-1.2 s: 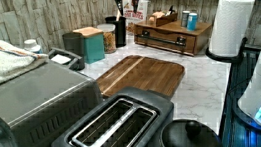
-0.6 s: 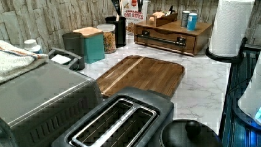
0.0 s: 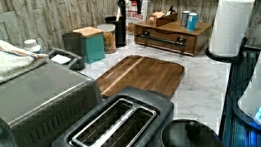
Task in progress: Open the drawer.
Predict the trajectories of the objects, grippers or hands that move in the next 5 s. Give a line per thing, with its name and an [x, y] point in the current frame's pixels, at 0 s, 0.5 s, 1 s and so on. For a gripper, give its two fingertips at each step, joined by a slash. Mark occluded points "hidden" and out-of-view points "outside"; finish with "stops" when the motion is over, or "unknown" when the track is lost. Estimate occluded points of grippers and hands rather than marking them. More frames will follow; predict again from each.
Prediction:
black robot gripper: [124, 17]/[139, 13] [129, 19]/[143, 14] [142, 25]/[155, 20] [154, 31]/[165, 26] [152, 35]/[162, 29] [150, 38]/[159, 32] [149, 41]/[158, 35] [148, 44]/[158, 38] [148, 47]/[157, 41] [147, 48]/[158, 42] [147, 50]/[158, 44]

